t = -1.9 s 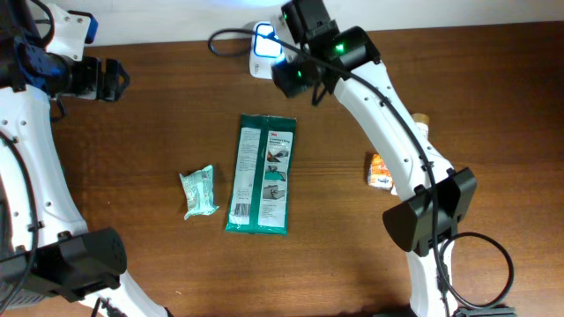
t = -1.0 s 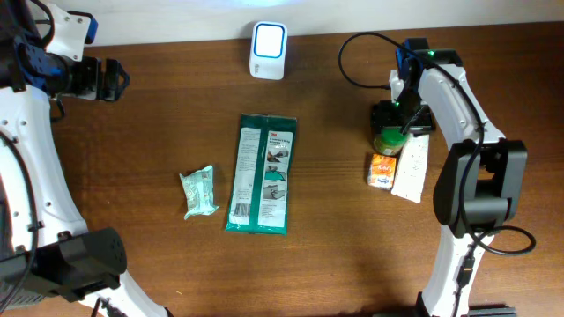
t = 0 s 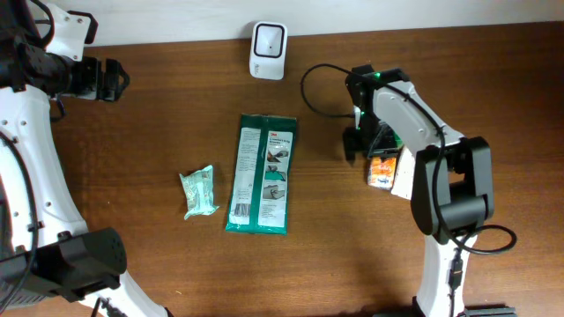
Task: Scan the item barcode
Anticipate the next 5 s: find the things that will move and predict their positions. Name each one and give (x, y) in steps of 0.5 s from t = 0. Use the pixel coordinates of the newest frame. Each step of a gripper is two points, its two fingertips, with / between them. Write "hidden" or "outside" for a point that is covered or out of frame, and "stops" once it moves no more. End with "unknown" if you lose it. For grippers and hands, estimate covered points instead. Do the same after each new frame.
small orange packet: (382, 172) (385, 172) (401, 173) (402, 173) (402, 173) hidden (402, 173) stops
white tube with tan cap: (412, 158) (415, 158) (426, 158) (426, 158) hidden (426, 158) stops
large green 3M glove package: (262, 173) (262, 173) (262, 173) (262, 173) (262, 173) (262, 173) (243, 183) (244, 184) (243, 184) (241, 186) (262, 164)
robot's left gripper: (74, 71)/(125, 79) (74, 71)/(125, 79) (74, 72)/(125, 79) (98, 76)/(143, 82) (231, 133)/(231, 133) (202, 136)/(202, 136) (202, 130)/(202, 130) (218, 162)/(218, 162) (220, 172)/(220, 172) (220, 172)/(220, 172) (202, 134)/(202, 134)
robot's right gripper: (353, 163)/(379, 161) (335, 163)/(359, 159) (357, 169)/(386, 167) (345, 132)/(375, 128) (300, 153)/(318, 154) (293, 144)/(293, 144) (261, 154)/(261, 154) (297, 147)/(300, 148) (253, 188)/(264, 189) (235, 193)/(242, 195) (252, 168)/(253, 168)

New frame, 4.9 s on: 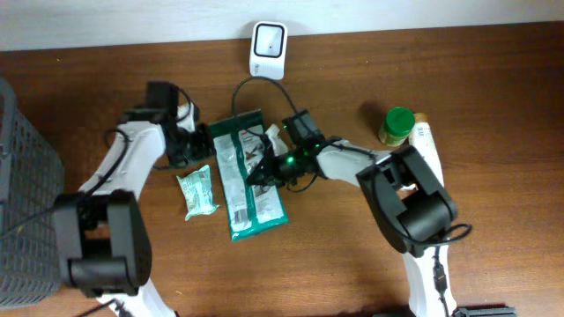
large green 3M glove package: (248, 174) (322, 124) (319, 101) (297, 47) (262, 22) (234, 23) hidden (368, 161) (366, 166) stops
robot's left gripper: (211, 156)/(211, 156) (153, 133)/(176, 130) (125, 136)/(170, 131) (124, 136)/(170, 131) (124, 136)/(170, 131) (124, 136)/(170, 131) (124, 136)/(170, 130) (124, 136)/(170, 131) (124, 136)/(170, 131) (110, 99)/(153, 91) (64, 90)/(109, 75)
robot's right gripper: (247, 184)/(247, 184) (319, 135)/(319, 135) (318, 114)/(318, 114) (283, 17)/(283, 17) (245, 17)/(245, 15) (247, 31)/(248, 29) (308, 94)/(309, 94) (385, 151)/(392, 151) (340, 101)/(378, 106) (252, 148)/(279, 145) (192, 207)/(207, 203)

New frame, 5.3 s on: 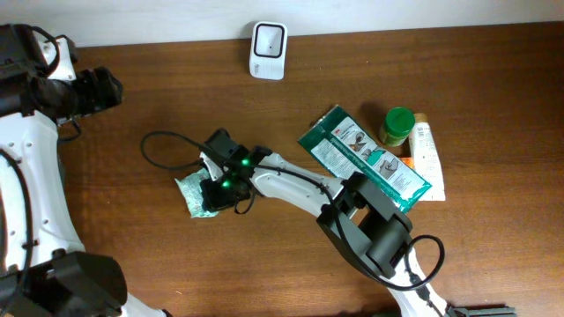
small mint-green wipes pack: (199, 192) (249, 193) (242, 197) (232, 196) (238, 191) (243, 180) (244, 182) (228, 179) stops
robot's left gripper: (74, 102)/(116, 87) (120, 110)/(157, 99) (125, 116)/(161, 105) (122, 113)/(158, 102) (119, 112)/(156, 101) (158, 111)/(169, 108) (257, 177)/(257, 177) (216, 165)/(216, 165) (194, 163)/(194, 163) (211, 184)/(211, 184) (212, 183)/(212, 183)
robot's right gripper: (206, 207)/(207, 207) (261, 159)/(269, 155) (263, 190)/(266, 190) (236, 182)/(237, 182) (242, 189)/(245, 189) (263, 147)/(269, 147) (324, 113)/(329, 114) (325, 115)/(331, 116) (300, 127)/(316, 129) (269, 162)/(284, 162) (228, 181)/(240, 185)

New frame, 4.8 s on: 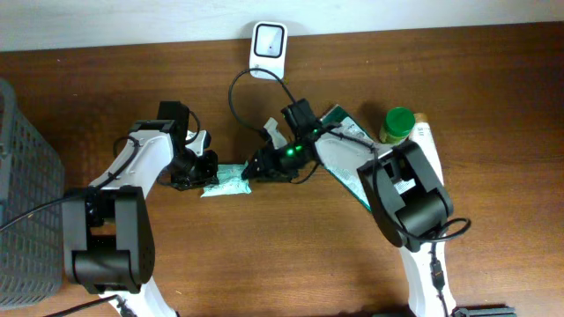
small mint-green wipes pack: (227, 180) (226, 178) (283, 131) (296, 94) hidden hidden hidden (433, 105) (410, 152) (406, 161) (406, 161)
robot's left gripper: (212, 183)/(212, 183) (211, 182)/(211, 182) (142, 125)/(176, 114) (87, 131)/(135, 129) stops
robot's right gripper: (244, 177)/(257, 180) (230, 180)/(233, 181) (296, 134)/(296, 134) (312, 95)/(312, 95) (278, 7)/(279, 6) (280, 20)/(281, 20) outside (439, 116)/(440, 116) (410, 149)/(435, 156) (420, 116)/(471, 118) (430, 92)/(487, 85)

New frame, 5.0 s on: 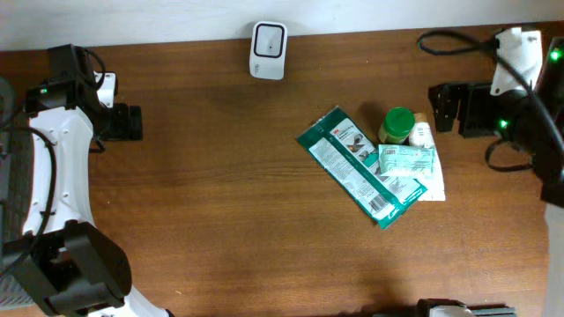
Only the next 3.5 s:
robot's left gripper: (86, 131)/(134, 129) (86, 131)/(134, 129) (86, 131)/(134, 129) (86, 131)/(134, 129) (91, 104)/(148, 107) (115, 165)/(172, 166) (131, 204)/(181, 206) (131, 204)/(181, 206)
robot's right gripper: (430, 92)/(487, 85) (389, 173)/(438, 159) (378, 197)/(423, 183) stops

